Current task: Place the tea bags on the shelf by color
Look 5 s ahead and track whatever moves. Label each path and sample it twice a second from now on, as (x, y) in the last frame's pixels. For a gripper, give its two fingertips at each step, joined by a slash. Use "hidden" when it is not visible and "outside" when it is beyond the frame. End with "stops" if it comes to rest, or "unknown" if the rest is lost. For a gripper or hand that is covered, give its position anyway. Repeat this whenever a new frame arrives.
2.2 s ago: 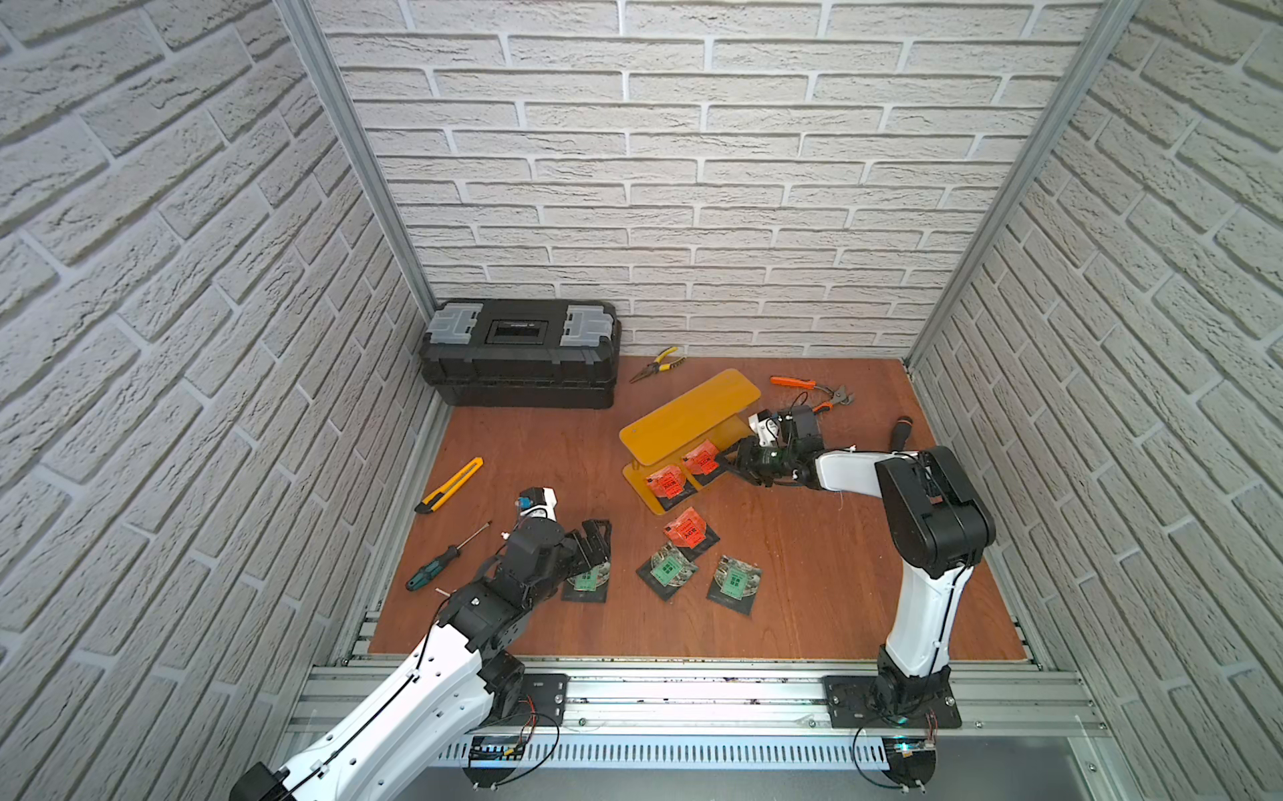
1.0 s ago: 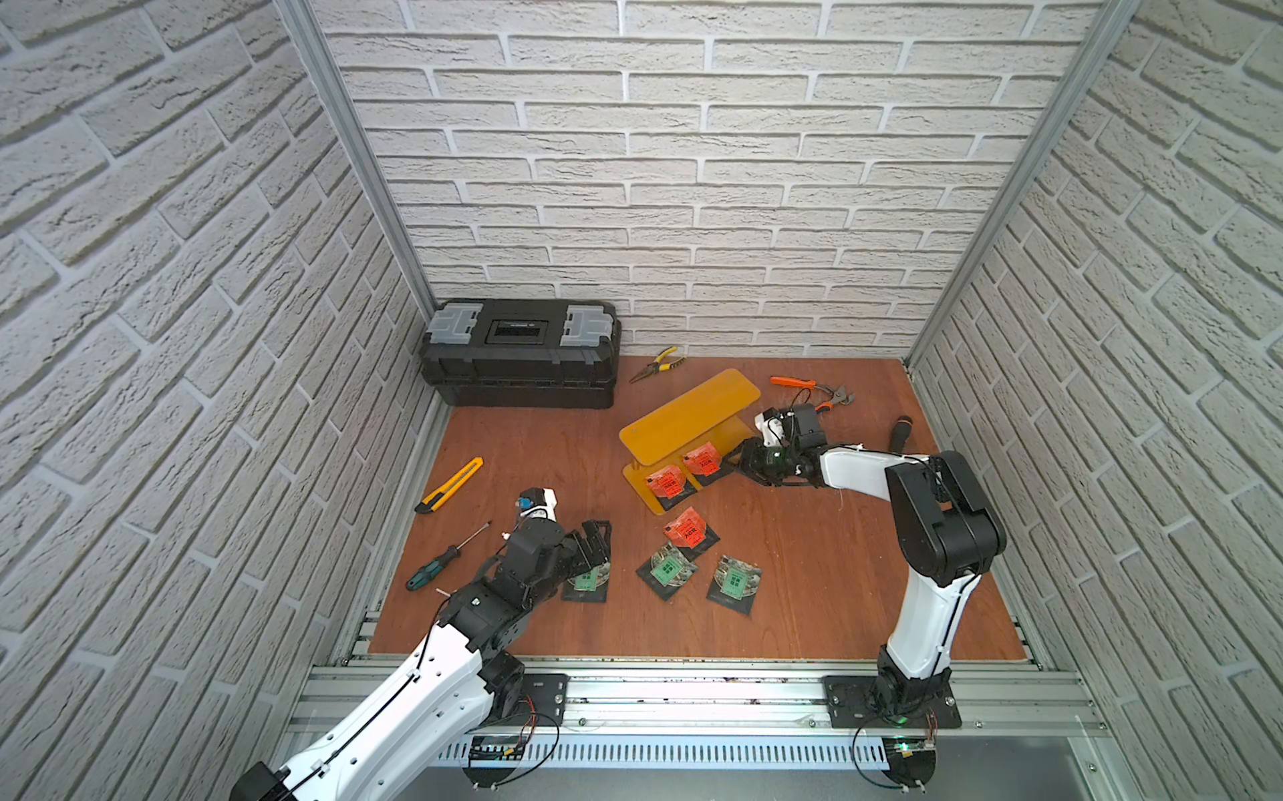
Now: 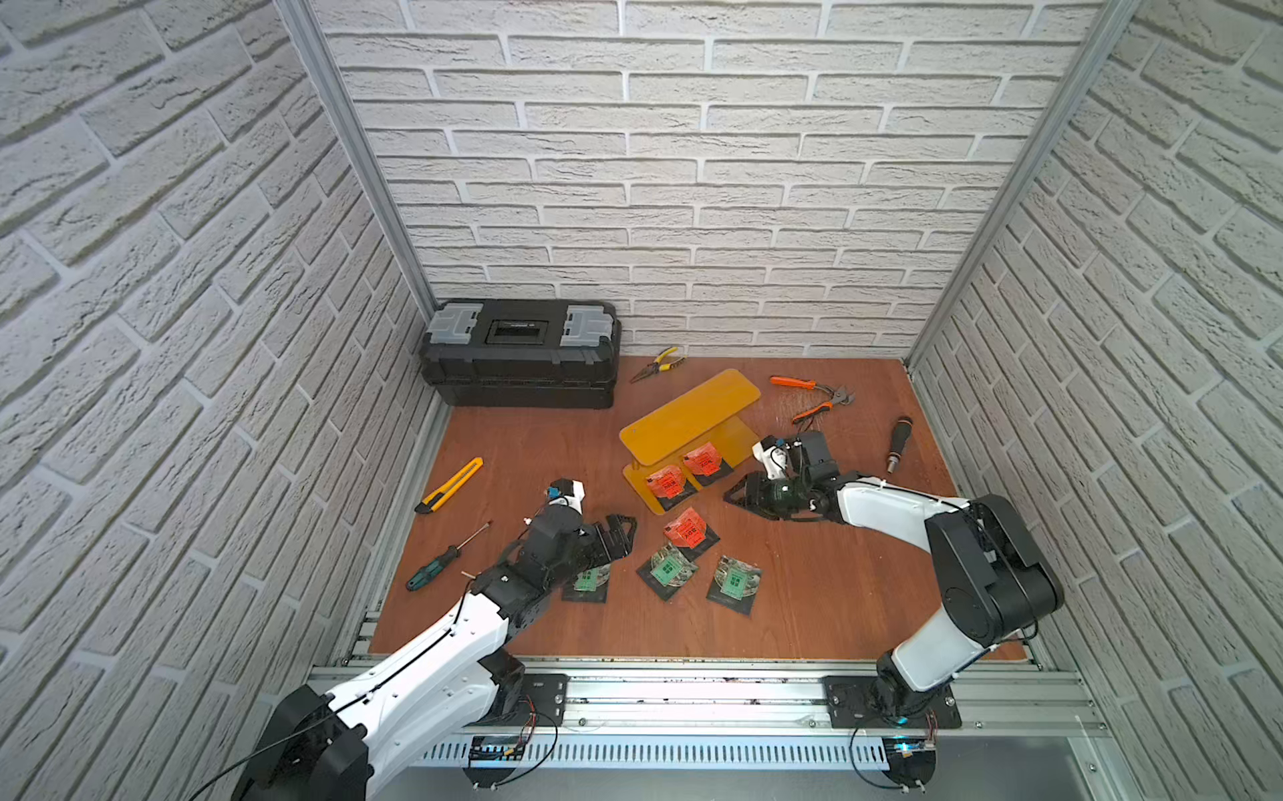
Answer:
robot's left gripper: (596, 536)/(636, 523) (611, 537)/(650, 526) (620, 541)/(660, 532) (623, 542)/(663, 533) (635, 540)/(675, 533) (656, 536)/(695, 531) (667, 537)/(705, 532) stops
robot's right gripper: (725, 498)/(738, 504) (705, 516)/(717, 520) (699, 519)/(710, 523) (683, 515)/(694, 519) (681, 515)/(692, 519) (697, 523)/(709, 527) (708, 535)/(721, 540) (711, 539)/(724, 545) (709, 538)/(719, 545) (702, 538)/(710, 544) (698, 537)/(703, 542)

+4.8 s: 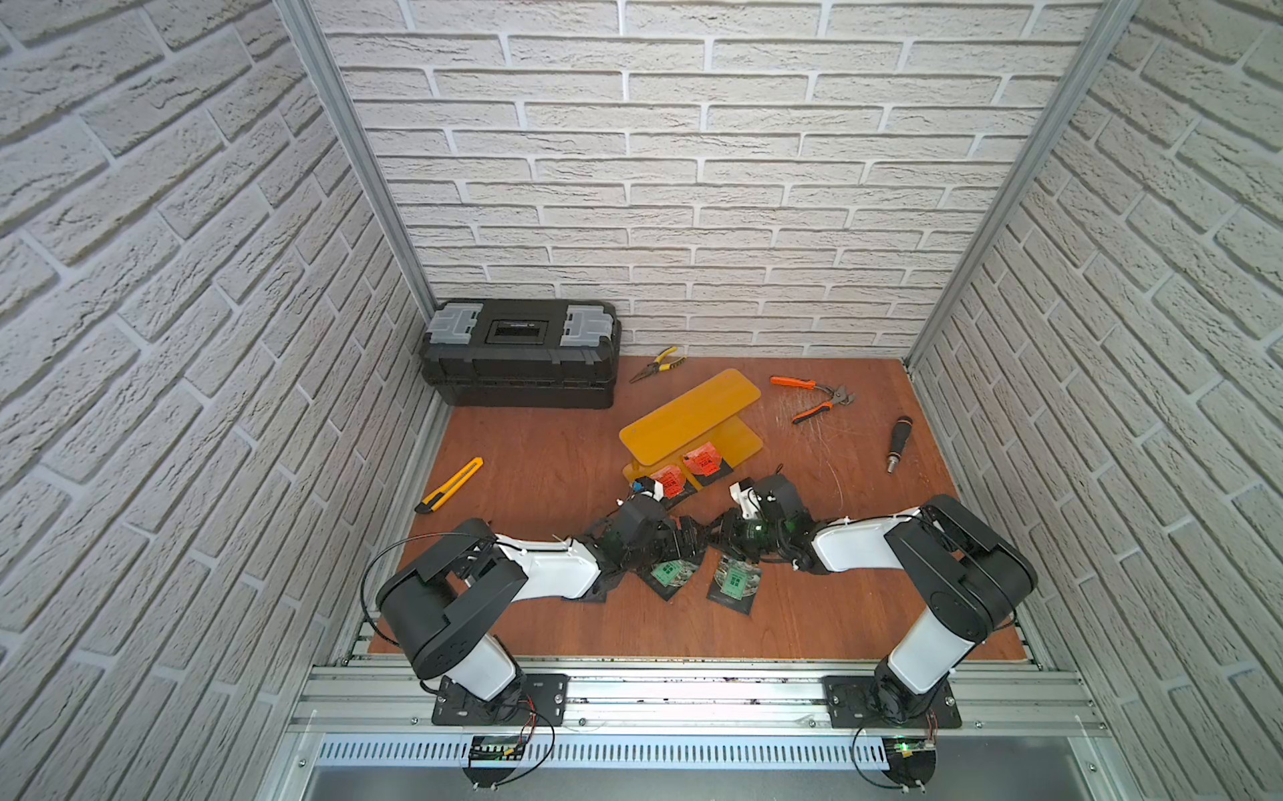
red tea bag: (688, 539) (688, 539) (689, 538) (700, 532) (710, 526) (723, 518) (749, 499) (759, 470) (754, 449) (749, 439) (747, 437)
robot's left gripper: (667, 540)/(705, 532) (667, 540)/(705, 532) (667, 540)/(705, 532) (655, 530)/(696, 522) (639, 531)/(681, 523) (627, 534)/(670, 525) (614, 535)/(657, 526) (607, 538)/(651, 529) stops
robot's right gripper: (698, 536)/(705, 542) (699, 539)/(703, 542) (700, 539)/(701, 540) (701, 535)/(701, 535) (710, 526)/(711, 527) (738, 517)/(738, 518) (766, 497)/(767, 498) (773, 469)/(774, 470) (770, 445)/(770, 446) stops

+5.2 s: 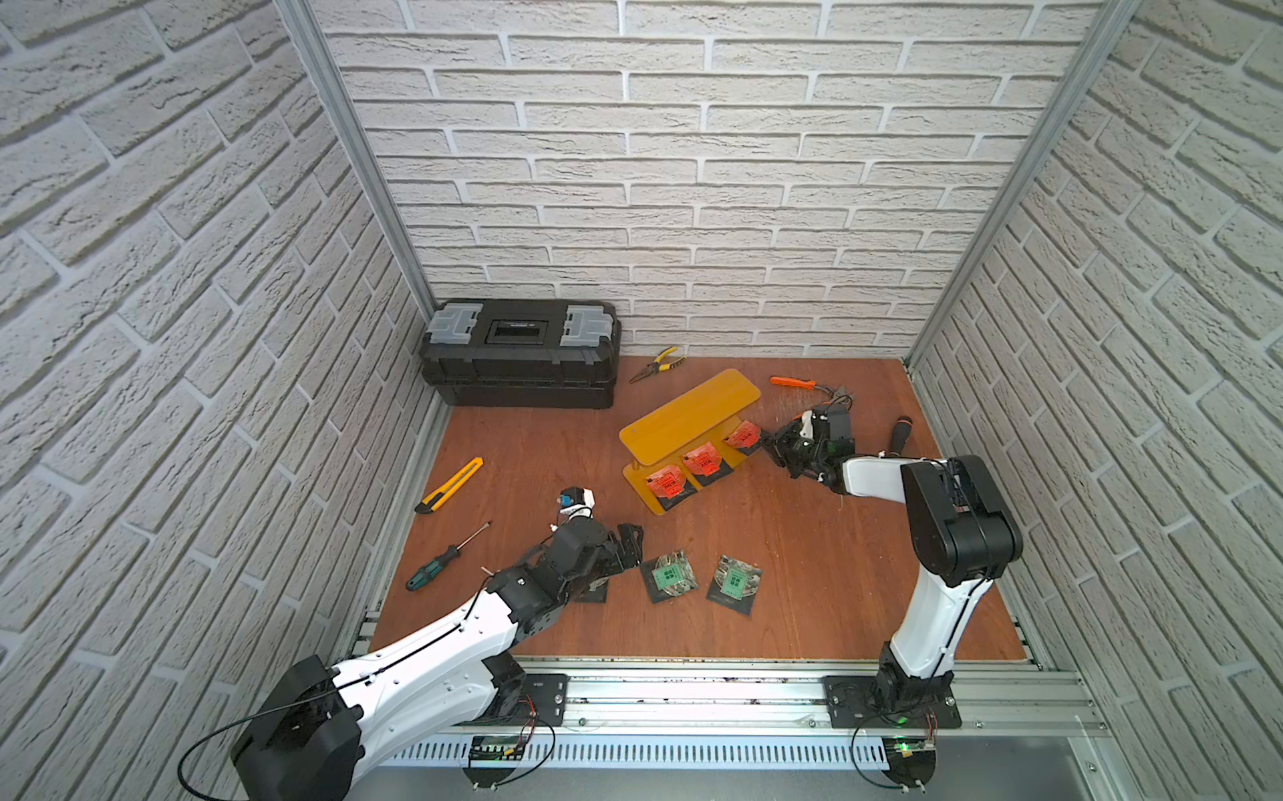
robot's left gripper: (598, 543)/(641, 531) (595, 543)/(638, 531) (591, 545)/(634, 531) (591, 545)/(633, 531) (591, 545)/(633, 531) (591, 545)/(633, 531) (590, 547)/(632, 534) (590, 548)/(632, 534) (598, 550)/(640, 539) (616, 557)/(660, 552) (639, 564)/(683, 566)
robot's right gripper: (760, 441)/(761, 441) (751, 439)/(752, 440) (752, 439)/(753, 440) (752, 441)/(752, 443) (750, 440)/(754, 447) (751, 444)/(754, 452) (751, 447)/(756, 458) (752, 448)/(761, 463) (757, 467)/(769, 482) (751, 526)/(767, 537) (760, 575)/(775, 583)

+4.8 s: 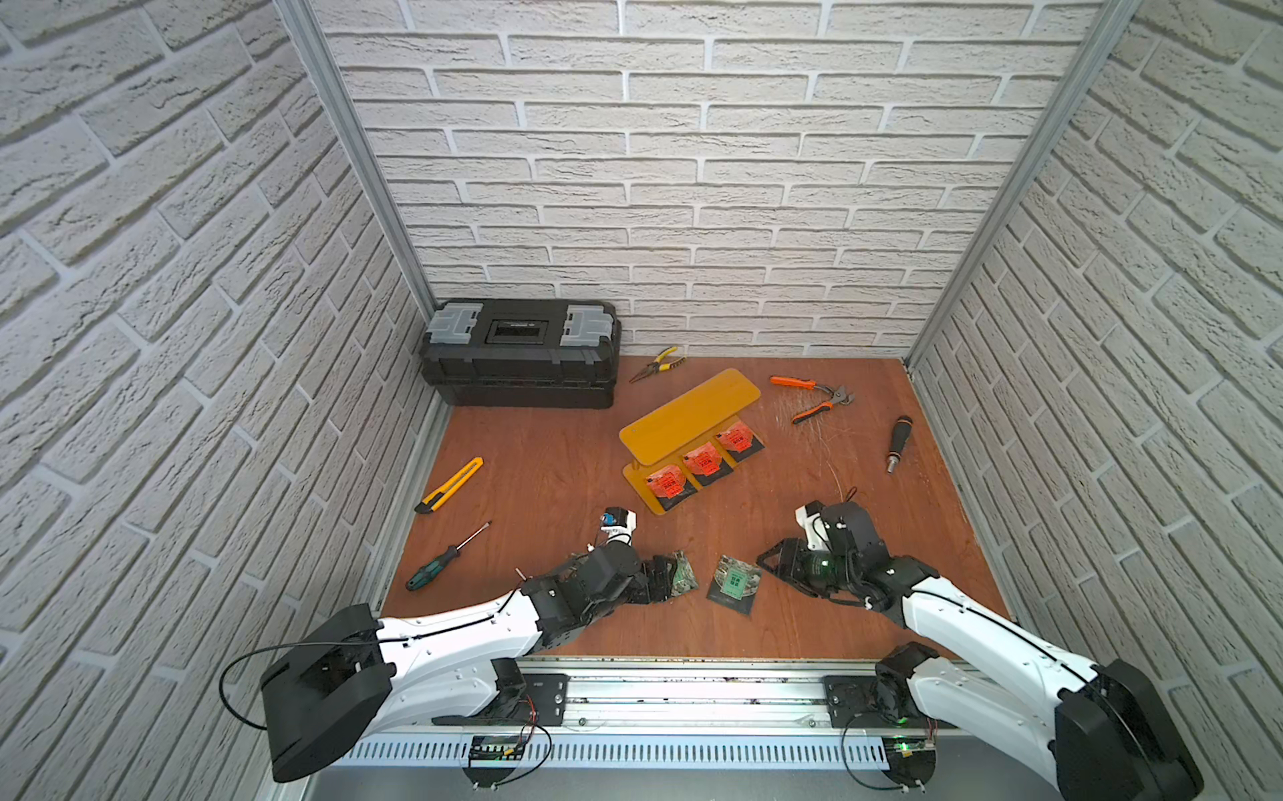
robot's left gripper: (631, 564)/(675, 564) (651, 566)/(696, 571) (664, 564)/(708, 571) (679, 560)/(723, 568) (681, 561)/(724, 571) (693, 570)/(734, 585) (697, 572)/(737, 587) stops
robot's right gripper: (758, 561)/(774, 571) (754, 584)/(765, 590) (748, 592)/(754, 595) (738, 578)/(744, 581) (724, 558)/(729, 560) (733, 555)/(745, 558) (739, 572)/(756, 578) (742, 576)/(758, 582) stops

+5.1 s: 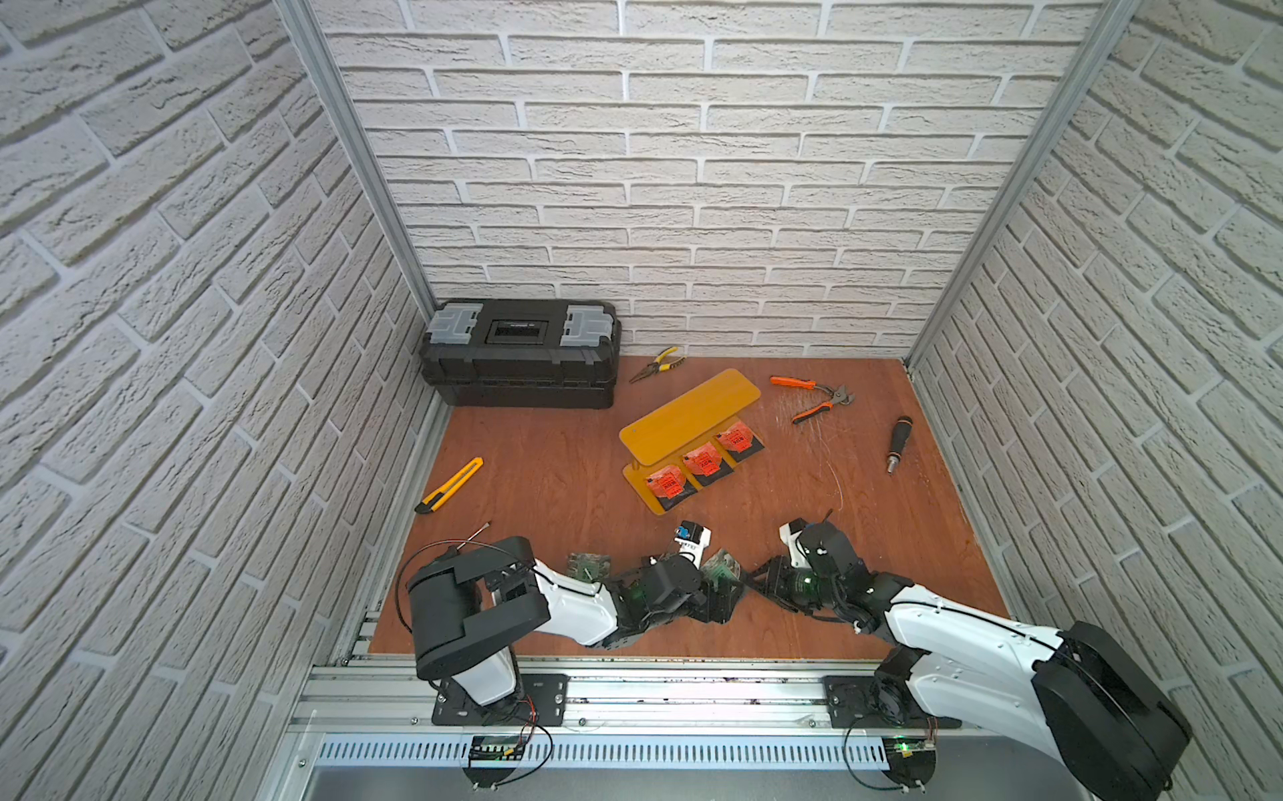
green tea bag: (722, 577) (722, 577) (724, 576) (734, 573) (745, 564) (748, 557) (736, 526) (709, 481) (683, 448) (661, 434) (646, 433)
robot's left gripper: (703, 576)/(743, 589) (704, 576)/(743, 589) (705, 576)/(744, 588) (688, 559)/(731, 570) (643, 545)/(690, 553) (623, 552)/(670, 560) (606, 551)/(654, 557) (588, 554)/(637, 560) (577, 557)/(627, 563) stops
robot's right gripper: (745, 581)/(755, 587) (743, 580)/(750, 584) (744, 579)/(746, 580) (750, 575)/(751, 576) (759, 566)/(760, 567) (763, 565)/(764, 565) (754, 532)/(755, 532) (727, 483)/(728, 483) (699, 448)/(700, 448) (676, 436)/(677, 436) (661, 428)/(662, 428)

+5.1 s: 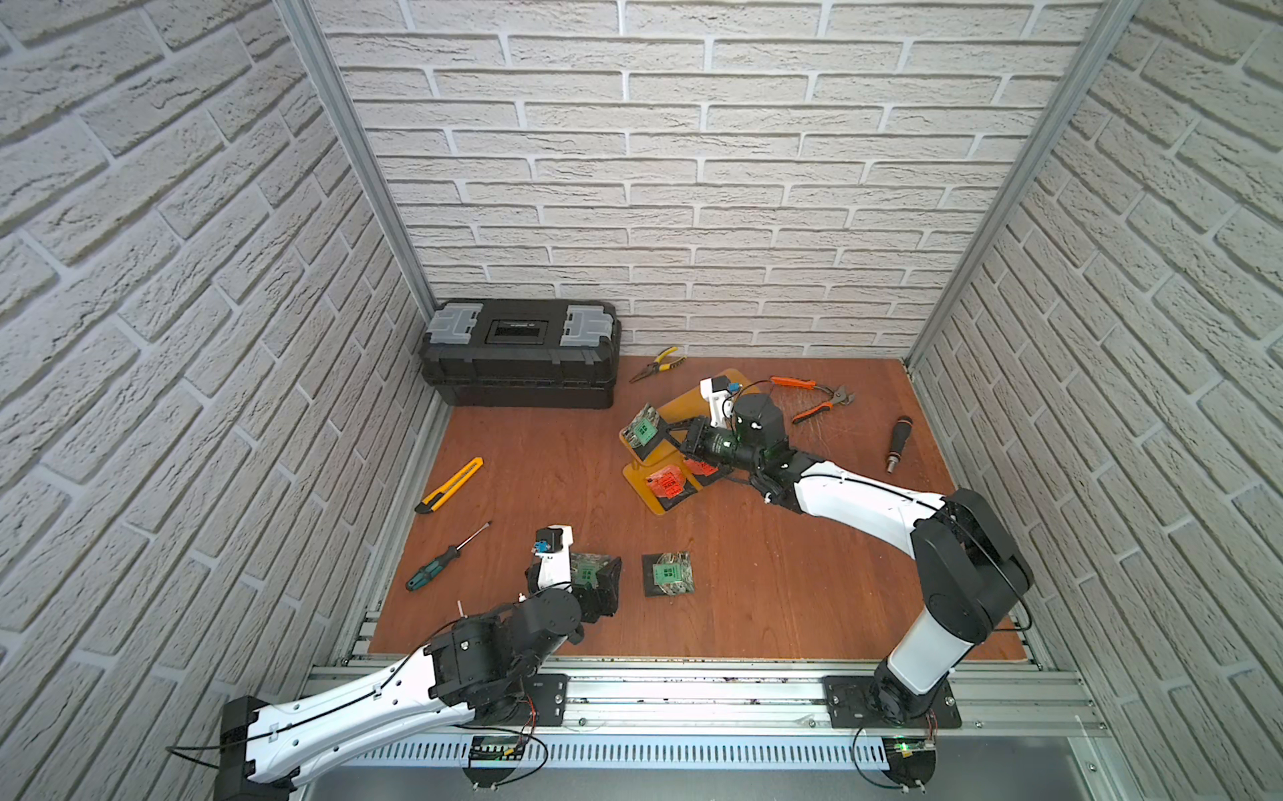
robot's left gripper: (571, 557)/(620, 562) (569, 558)/(618, 562) (567, 559)/(616, 563) (566, 559)/(615, 563) (566, 559)/(615, 562) (566, 559)/(615, 562) (566, 560)/(615, 562) (566, 559)/(615, 562) (576, 559)/(624, 564) (601, 560)/(648, 568) (613, 571)/(659, 578)
robot's right gripper: (660, 429)/(661, 430) (658, 436)/(659, 436) (663, 440)/(664, 441) (669, 444)/(669, 444) (667, 442)/(671, 444) (666, 439)/(674, 445) (671, 438)/(683, 445) (674, 438)/(686, 445) (683, 439)/(696, 445) (708, 484)/(723, 488) (714, 515)/(729, 519)

